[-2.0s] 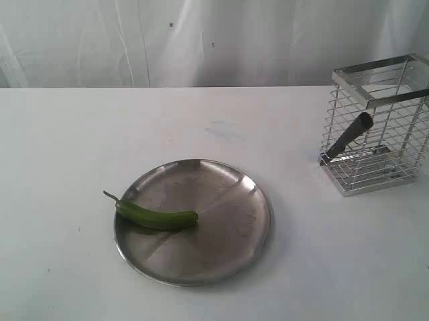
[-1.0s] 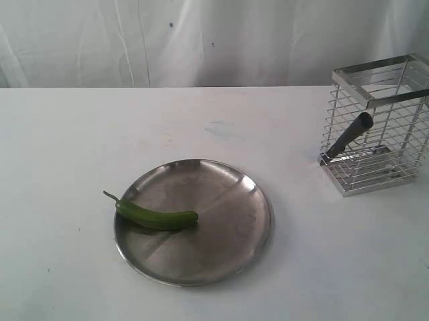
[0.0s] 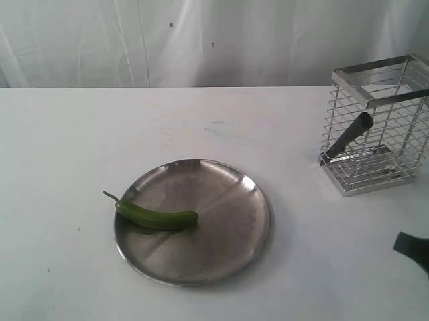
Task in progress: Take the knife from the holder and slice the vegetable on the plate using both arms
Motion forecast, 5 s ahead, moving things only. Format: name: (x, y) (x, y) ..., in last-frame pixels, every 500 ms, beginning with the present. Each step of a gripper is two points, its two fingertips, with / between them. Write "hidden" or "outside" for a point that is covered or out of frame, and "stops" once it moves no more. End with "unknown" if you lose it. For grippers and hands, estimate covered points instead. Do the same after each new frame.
black knife: (347, 138) (347, 138) (347, 138) (347, 138) (347, 138) (347, 138) (347, 138) (344, 139) (346, 135) (362, 120) (334, 136)
wire knife holder: (377, 125) (377, 125) (377, 125) (377, 125) (377, 125) (377, 125) (377, 125) (374, 124) (367, 122) stops
robot's right gripper: (413, 244)/(413, 244) (306, 206)/(306, 206) outside outside (414, 214)/(414, 214) (358, 150)/(398, 143) (339, 135)/(377, 132) (340, 136)/(366, 137) (357, 119)/(370, 119) outside (382, 128)/(395, 130)

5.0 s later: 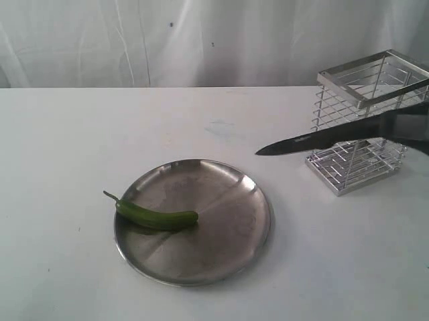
black knife: (334, 136) (270, 141) (232, 129) (216, 125) (223, 125) (234, 123) (245, 121) (249, 120) (246, 128) (248, 134) (246, 157)
robot's left gripper: outside outside (37, 297)/(36, 295) (15, 256)/(13, 255) (113, 234)/(115, 234) (205, 265)/(207, 266) (158, 211)/(160, 211) (90, 199)/(92, 201) (67, 259)/(69, 257) (117, 184)/(119, 184) (188, 208)/(189, 208)
robot's right gripper: (382, 128)/(395, 130) (336, 134)/(346, 138) (297, 116)/(304, 122) (279, 112)/(285, 116) (297, 102)/(305, 105) (284, 107)/(292, 110) (281, 114)/(291, 116) (286, 112)/(295, 114) (283, 120)/(292, 121) (283, 126)/(293, 126) (293, 121)/(303, 122)

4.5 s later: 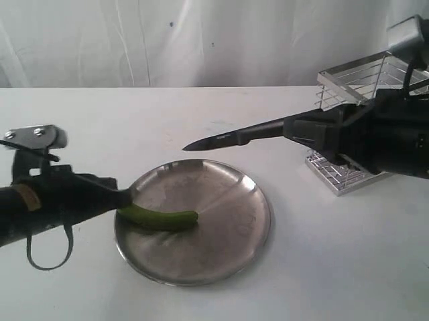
black knife: (248, 134) (246, 157) (244, 180) (243, 203) (245, 199) (251, 198) (257, 193) (259, 188) (255, 188) (237, 191) (228, 227)
robot's left gripper: (117, 184)/(119, 184) (188, 208)/(189, 208) (244, 220)/(246, 220) (258, 225)/(260, 224) (258, 216)/(260, 215) (260, 209)/(262, 208) (263, 216)/(266, 216) (257, 220)/(259, 220) (192, 217)/(195, 218) (219, 256)/(221, 257) (186, 238)/(188, 240)
robot's right gripper: (283, 126)/(293, 126) (293, 121)/(303, 122) (282, 146)/(291, 147) (285, 201)/(294, 202) (284, 228)/(292, 228) (280, 249)/(289, 249) (258, 272)/(267, 272) (257, 261)/(267, 261) (258, 261)/(267, 260) (241, 266)/(250, 265) (246, 320)/(254, 316)

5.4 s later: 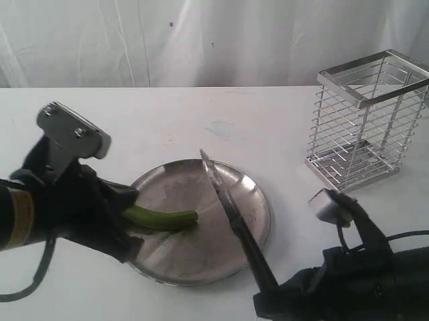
black knife: (238, 225) (304, 157) (366, 181) (267, 235) (240, 227) (231, 216) (240, 197) (239, 183) (237, 180) (238, 181) (241, 185)
round steel plate: (192, 222) (192, 222) (192, 222) (192, 222) (192, 222) (192, 222) (192, 222) (185, 212) (180, 206) stops
green cucumber: (154, 217) (154, 217) (154, 217) (154, 217) (154, 217) (154, 217) (154, 217) (153, 217) (164, 187) (162, 197) (161, 207)
robot's left gripper: (136, 194)/(139, 195) (24, 124)/(28, 126) (11, 153)/(14, 155) (77, 148)/(80, 150) (68, 137)/(71, 137) (137, 172)/(140, 175) (152, 203)/(157, 237) (152, 209)/(158, 234) (167, 173)/(177, 188) (165, 192)/(174, 206) (166, 195)/(182, 218)
robot's right gripper: (252, 309)/(261, 307) (321, 231)/(333, 227) (400, 251)/(414, 245) (306, 309)/(320, 301) (235, 269)/(249, 263) (252, 268)/(266, 261) (266, 253)/(280, 246) (268, 242)/(282, 235) stops

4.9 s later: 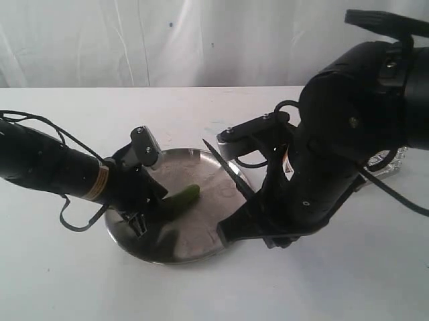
black knife: (239, 183) (247, 193) (234, 200) (225, 197) (219, 188) (213, 193) (211, 195) (209, 197) (208, 200) (206, 203) (207, 209)
robot's left gripper: (166, 196)/(180, 217) (176, 121)/(178, 122) (118, 149)/(120, 149) (143, 126)/(145, 127) (177, 136)/(178, 137) (179, 129)/(181, 129) (184, 136)/(185, 136) (193, 145)/(195, 145) (197, 146)/(198, 146) (191, 173)/(193, 173) (189, 177)/(190, 177)
robot's right gripper: (267, 242)/(282, 236) (278, 252)/(292, 245) (274, 267)/(289, 261) (261, 262)/(274, 255) (242, 231)/(253, 225) (238, 237)/(250, 231) (237, 247)/(248, 242) (233, 247)/(244, 242) (231, 249)/(242, 244) (231, 249)/(242, 244) (232, 263)/(243, 258)

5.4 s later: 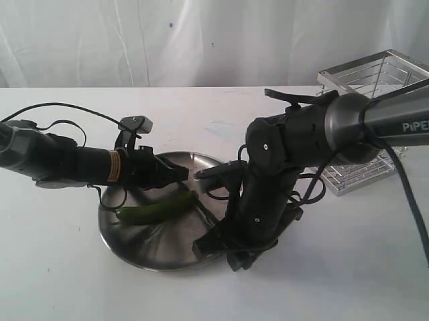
black knife: (208, 215) (213, 217) (215, 208) (207, 201) (201, 204) (201, 215) (201, 219) (202, 224) stops
robot's left gripper: (189, 177)/(190, 177) (190, 177)/(191, 177) (193, 113)/(194, 113) (108, 97)/(110, 97) (138, 121)/(140, 122) (165, 146)/(167, 147) (142, 149)/(144, 150) (156, 164)/(157, 164) (162, 166)/(164, 167) (180, 177)/(182, 177) (195, 184)/(197, 184)
robot's right gripper: (233, 270)/(244, 265) (249, 292)/(261, 286) (246, 281)/(258, 275) (247, 268)/(260, 262) (225, 269)/(239, 264) (207, 281)/(221, 278) (205, 282)/(220, 280) (207, 293)/(222, 290) (206, 297)/(220, 294) stops

